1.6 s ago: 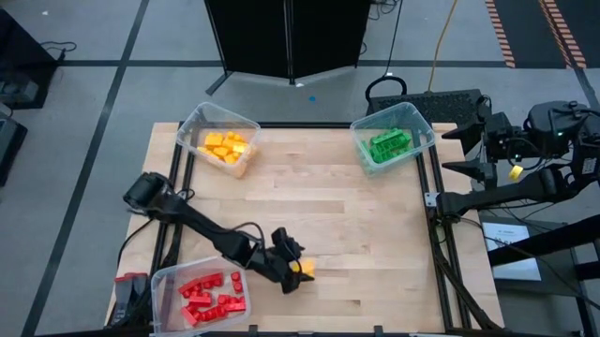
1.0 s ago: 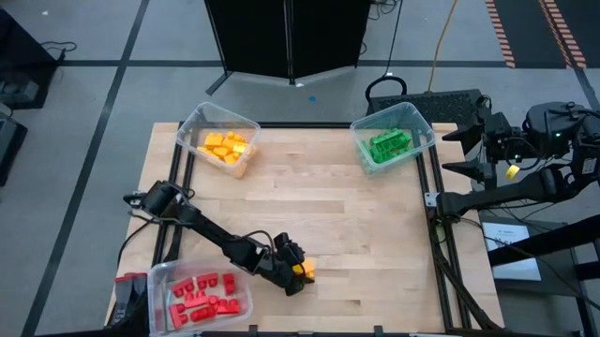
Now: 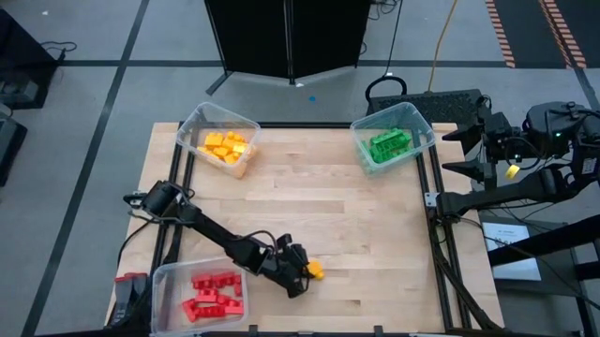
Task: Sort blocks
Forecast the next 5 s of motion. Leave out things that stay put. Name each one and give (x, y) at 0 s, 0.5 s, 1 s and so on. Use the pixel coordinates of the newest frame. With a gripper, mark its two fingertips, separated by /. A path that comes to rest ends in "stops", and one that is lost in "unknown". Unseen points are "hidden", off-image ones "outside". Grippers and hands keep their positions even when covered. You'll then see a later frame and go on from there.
yellow block: (314, 270) (322, 253) (330, 236) (335, 225) (336, 223) (337, 222) (339, 222) (333, 213) (298, 162) (240, 131) (211, 126)
robot's left gripper: (310, 267)/(310, 267) (316, 242)/(316, 242) (333, 213)/(334, 215) (329, 195)/(339, 207) (340, 207)/(351, 217) (330, 216)/(342, 223) (332, 218)/(340, 221) (340, 224)/(341, 224) (324, 169)/(324, 169) (239, 131)/(240, 131) (206, 132)/(206, 132)

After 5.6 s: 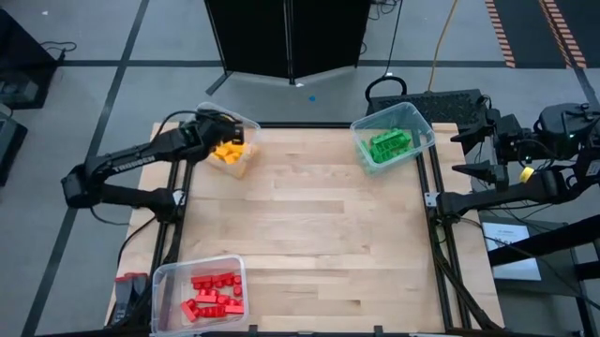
robot's left gripper: (224, 125)/(225, 125) (229, 128)/(240, 131) (244, 129)/(248, 135) (176, 132)/(174, 145) (190, 166)/(181, 180) (206, 186)/(196, 199) (231, 192)/(227, 205) (236, 204)/(232, 217) (238, 204)/(236, 216) stops
robot's right gripper: (449, 167)/(448, 142) (448, 164)/(448, 138) (451, 167)/(453, 140) (524, 156)/(516, 131) (469, 176)/(461, 153) (427, 190)/(414, 168) (403, 203)/(394, 180) (384, 214)/(377, 192) stops

